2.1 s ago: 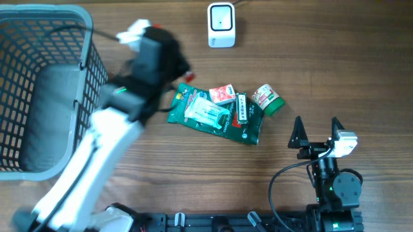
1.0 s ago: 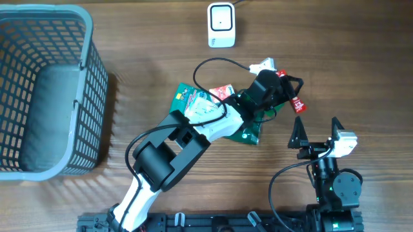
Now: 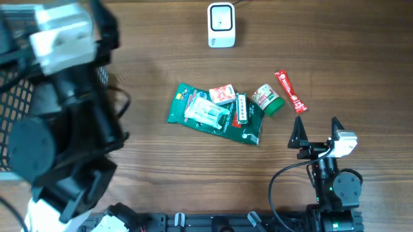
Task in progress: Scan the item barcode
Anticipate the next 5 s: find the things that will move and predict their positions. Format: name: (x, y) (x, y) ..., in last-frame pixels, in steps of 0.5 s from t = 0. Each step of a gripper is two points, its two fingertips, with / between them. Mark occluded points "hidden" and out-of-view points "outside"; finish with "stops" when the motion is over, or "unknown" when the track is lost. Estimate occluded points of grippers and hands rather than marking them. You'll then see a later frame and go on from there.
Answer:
green-lidded jar: (268, 100) (268, 100) (268, 100) (268, 100) (268, 100) (268, 100) (268, 100) (268, 101) (268, 101) (268, 102) (270, 132)
robot's left gripper: outside outside/(45, 60) outside/(30, 222) outside outside outside (29, 149)/(80, 138) (74, 137)/(116, 129) (82, 130)/(125, 128) (125, 138)/(161, 150) (129, 139)/(164, 151)
robot's right gripper: (298, 117)/(332, 118) (298, 117)/(331, 118) (277, 130)/(287, 133) (296, 94)/(328, 108) (285, 89)/(315, 101) (278, 90)/(309, 97) (261, 94)/(289, 88) (261, 115)/(281, 110) (256, 106)/(281, 105) (261, 111)/(279, 111) (256, 138)/(274, 144)

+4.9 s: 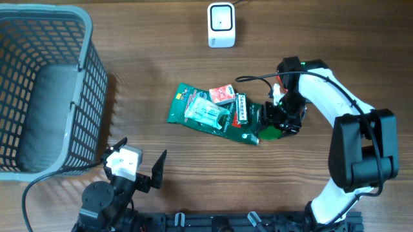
green-lidded jar: (270, 127) (270, 154) (267, 163) (264, 153) (264, 151) (262, 149) (263, 142) (262, 142) (261, 144) (270, 135) (269, 135)
robot's right gripper: (259, 132)/(277, 136) (258, 156)/(277, 164) (250, 165)/(278, 180) (269, 128)/(302, 144) (257, 124)/(270, 154) (258, 137)/(269, 157) (253, 131)/(286, 131) (265, 121)/(277, 152) (260, 133)/(274, 147) (256, 131)/(288, 129) (268, 112)/(277, 144)

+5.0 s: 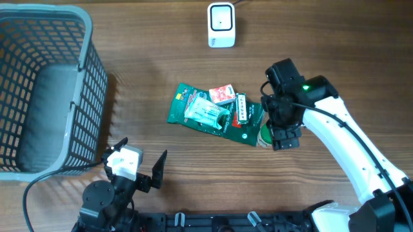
green-lidded jar: (269, 135) (269, 137) (267, 139) (266, 140) (267, 139) (274, 127) (276, 124) (274, 127) hidden hidden hidden
robot's right gripper: (268, 112)/(277, 144) (268, 125)/(276, 144) (255, 132)/(286, 132) (253, 127)/(284, 138) (253, 135)/(275, 142) (265, 115)/(291, 125) (264, 116)/(291, 129) (268, 124)/(286, 134) (253, 143)/(271, 152) (244, 109)/(260, 115) (246, 9)/(265, 11)

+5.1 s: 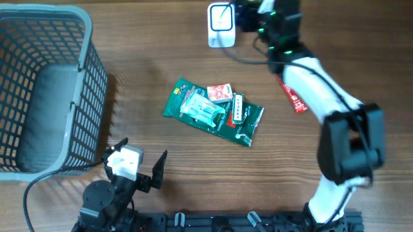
red stick sachet: (291, 92) (291, 92) (291, 92) (291, 92) (291, 92) (291, 92) (291, 92) (291, 92) (287, 98) (266, 130) (251, 149)
green-lidded jar: hidden hidden hidden (397, 90) (396, 107) stops
robot's left gripper: (130, 139)/(164, 151) (130, 139)/(164, 151) (130, 139)/(164, 151) (130, 139)/(165, 151) (130, 139)/(165, 151) (131, 141)/(165, 153) (132, 155)/(164, 166) stops
robot's right gripper: outside (213, 11)/(232, 8) (265, 1)/(287, 3) (389, 86)/(405, 101) (392, 92)/outside (352, 42)/(369, 64) (277, 66)/(306, 64) (281, 90)/(300, 85) (290, 92)/(291, 91) (266, 133)/(267, 134) (248, 110)/(250, 114)

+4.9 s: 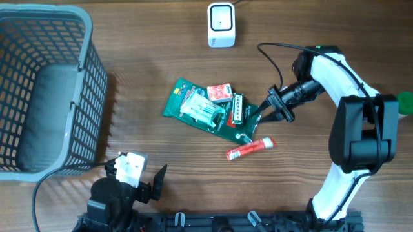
red stick sachet: (250, 149) (251, 152) (252, 153) (251, 152) (254, 142) (268, 74) (215, 32) (216, 1) (253, 12) (341, 35) (369, 55)
robot's right gripper: (251, 118)/(254, 123) (250, 115)/(267, 124) (251, 141)/(259, 162) (258, 141)/(264, 160) (259, 147)/(259, 148) (272, 65)/(273, 65) (217, 28)/(218, 27) outside outside (381, 36)/(381, 36) (323, 31)/(352, 44)

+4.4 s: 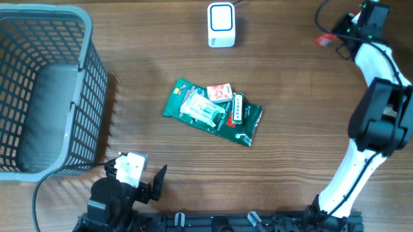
red stick sachet: (335, 32) (364, 51) (392, 71) (410, 82) stops
slim green and white box: (237, 108) (238, 108) (239, 108) (243, 109) (250, 112) (248, 111) (229, 89) (223, 36) (246, 11) (311, 30) hidden
robot's right gripper: (345, 25)/(346, 25) (376, 44)/(403, 60) (222, 101)/(249, 103) (242, 117)/(247, 116) (239, 113)/(265, 104) (243, 110)/(247, 109) (224, 91)/(226, 91) (221, 4)/(226, 1) (212, 12)/(215, 8) (270, 11)/(274, 8) (376, 71)/(396, 76)

